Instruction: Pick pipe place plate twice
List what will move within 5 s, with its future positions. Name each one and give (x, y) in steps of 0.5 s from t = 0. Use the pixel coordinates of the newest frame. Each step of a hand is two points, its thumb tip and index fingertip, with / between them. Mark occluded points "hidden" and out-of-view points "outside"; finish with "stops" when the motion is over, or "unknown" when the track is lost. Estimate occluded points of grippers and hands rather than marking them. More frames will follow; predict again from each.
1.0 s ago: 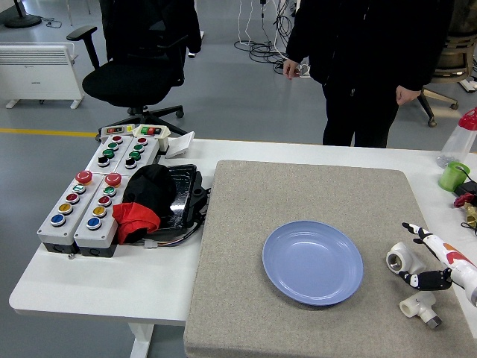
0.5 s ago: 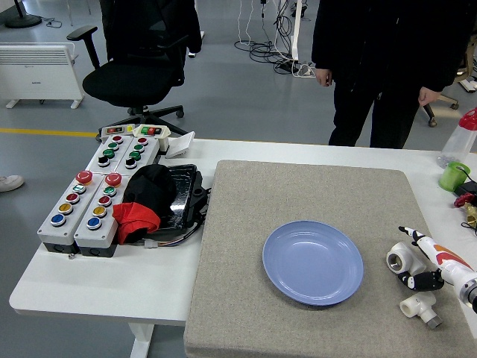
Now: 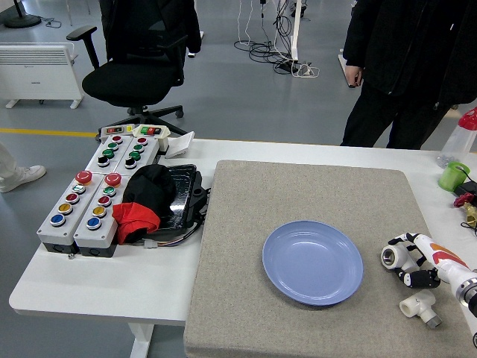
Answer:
white pipe tee with threaded metal socket: (399, 258) (391, 248) (326, 239) (303, 260) (296, 262) stops
white pipe tee with protruding metal end: (420, 308) (420, 308) (420, 308) (420, 308) (420, 308) (420, 308) (420, 308) (420, 308) (421, 307) (416, 301) (388, 268)
white and black robot hand: (396, 270)/(389, 242) (388, 260)/(380, 235) (327, 252)/(314, 225) (309, 277)/(288, 244) (305, 277)/(287, 230) (352, 257)/(338, 203) (404, 299)/(383, 243) (423, 325)/(399, 269) (426, 324)/(403, 285) (419, 312)/(399, 283) (389, 279)/(370, 251)
left hand of person in black: (359, 82)/(353, 87) (356, 92)/(352, 95) (335, 95)/(332, 98) (318, 91)/(314, 95) (323, 97)/(320, 102) (337, 101)/(333, 105) (334, 101)/(329, 104) (335, 101)/(331, 104) (338, 103)/(333, 107) (348, 83)/(341, 86) (378, 88)/(371, 95)
right hand of person in black: outside outside outside (448, 110)/(449, 115) (450, 114)/(454, 120) (442, 114)/(446, 119) (439, 114)/(443, 120) (437, 113)/(440, 119) (439, 109)/(443, 114) outside (462, 89)/(467, 95)
left hand of person in white: outside (13, 38)/(16, 47) (60, 22)/(57, 28) (78, 16)/(77, 25) (59, 24)/(55, 31) (39, 26)/(34, 34) outside outside outside outside outside
right hand of person in white: outside outside outside (82, 11)/(87, 21) (59, 20)/(60, 30) (39, 22)/(39, 34) outside outside outside outside outside

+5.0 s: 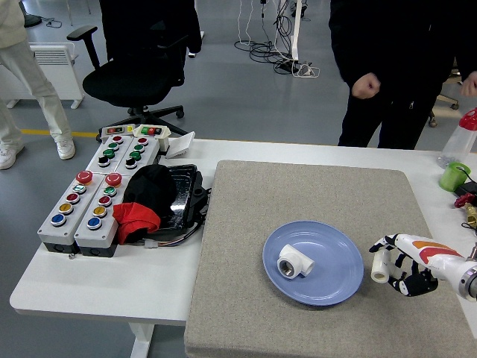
white pipe tee with protruding metal end: (388, 268) (328, 250) (331, 260) stops
white and black robot hand: (389, 279)/(370, 251) (329, 260)/(310, 233) (334, 271)/(315, 245) (347, 256)/(330, 211) (375, 189)/(382, 139) outside outside outside outside outside outside
left hand of person in black: (378, 88)/(371, 95) (282, 68)/(275, 72) (423, 83)/(411, 91) (300, 67)/(295, 71) (348, 97)/(343, 99) (342, 81)/(338, 85) (328, 82)/(324, 85) (296, 80)/(292, 85) (311, 83)/(307, 88) (310, 74)/(302, 79) (324, 115)/(315, 120)
right hand of person in black: (462, 89)/(467, 95) outside (428, 85)/(427, 95) outside (448, 120)/(454, 123) (439, 122)/(444, 125) (423, 121)/(428, 124) (397, 112)/(403, 114) (400, 130)/(405, 133) (423, 145)/(429, 148) (427, 143)/(433, 144)

